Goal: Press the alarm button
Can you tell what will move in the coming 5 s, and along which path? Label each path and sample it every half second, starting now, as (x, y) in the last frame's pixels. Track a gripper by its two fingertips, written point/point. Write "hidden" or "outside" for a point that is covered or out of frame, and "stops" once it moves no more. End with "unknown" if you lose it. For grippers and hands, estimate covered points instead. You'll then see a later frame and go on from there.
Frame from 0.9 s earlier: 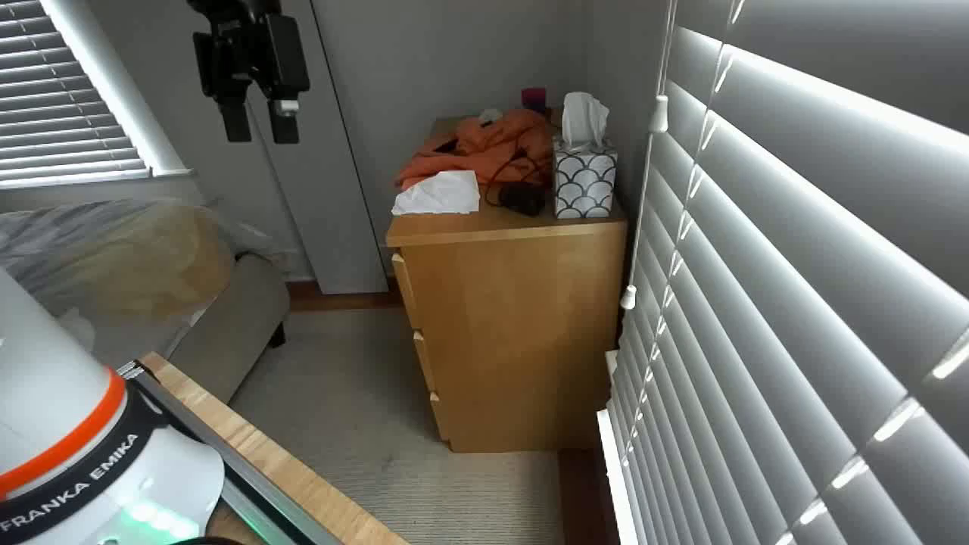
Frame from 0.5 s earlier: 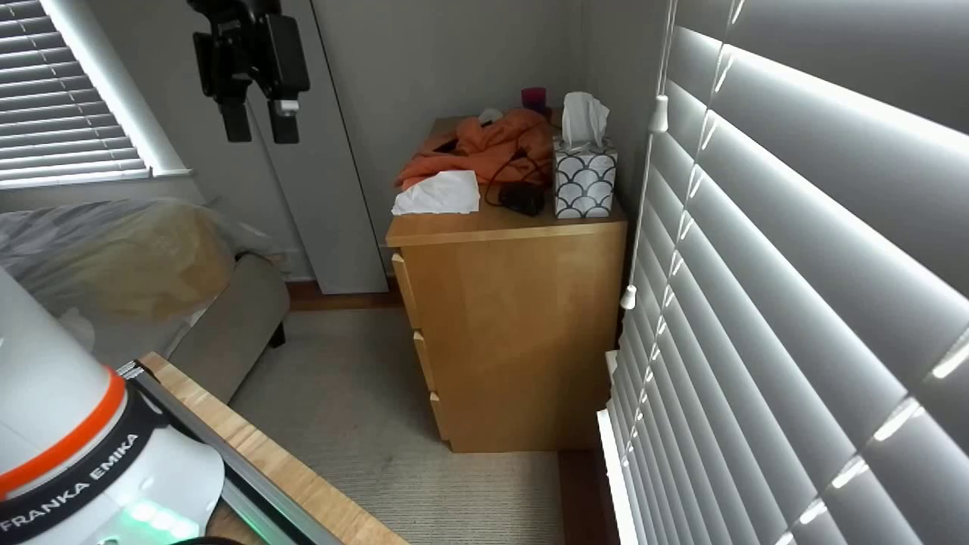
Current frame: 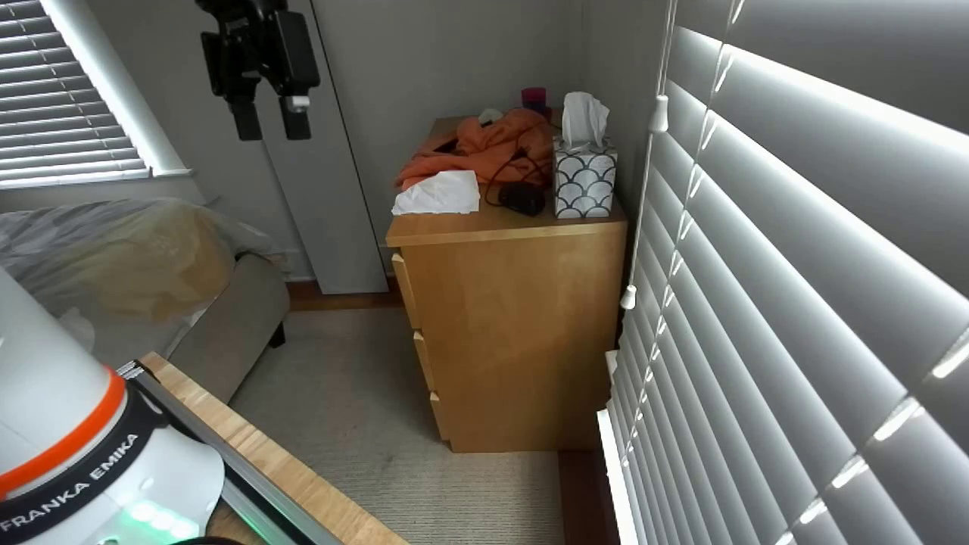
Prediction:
gripper: (300, 141)/(255, 142) (433, 96)/(378, 111) (489, 107)/(443, 113) (474, 120)/(459, 118) (482, 143)/(481, 143) (491, 142)/(491, 142) (503, 158)/(502, 157) (505, 174)/(505, 174) (512, 184)/(512, 184) (519, 184)/(519, 183) (522, 185)/(522, 185)

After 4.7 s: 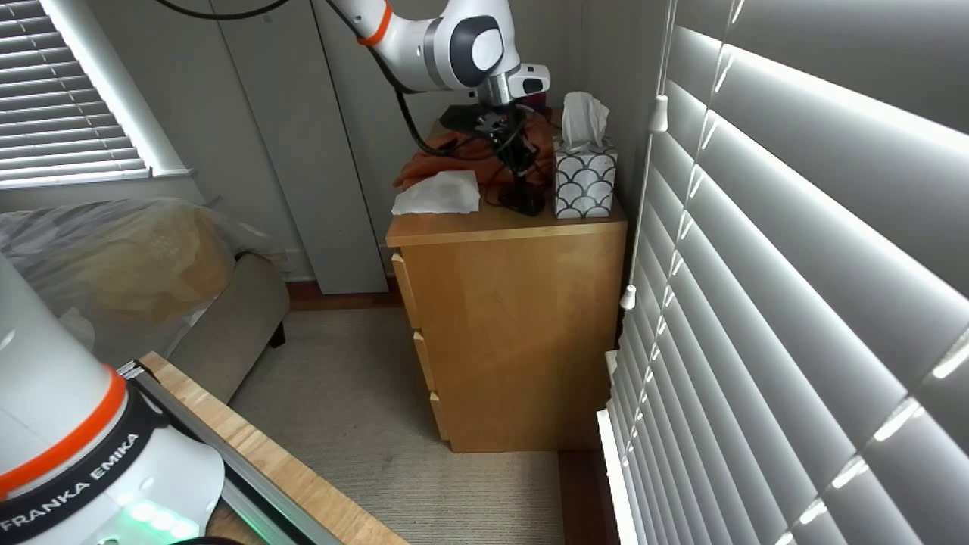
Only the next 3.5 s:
gripper: (521, 184)/(521, 184) (522, 186)/(522, 186) (522, 186)/(522, 186) (519, 187)/(519, 187) (516, 188)/(516, 188) (510, 182)/(510, 182) (511, 141)/(507, 140) (493, 89)/(468, 87)

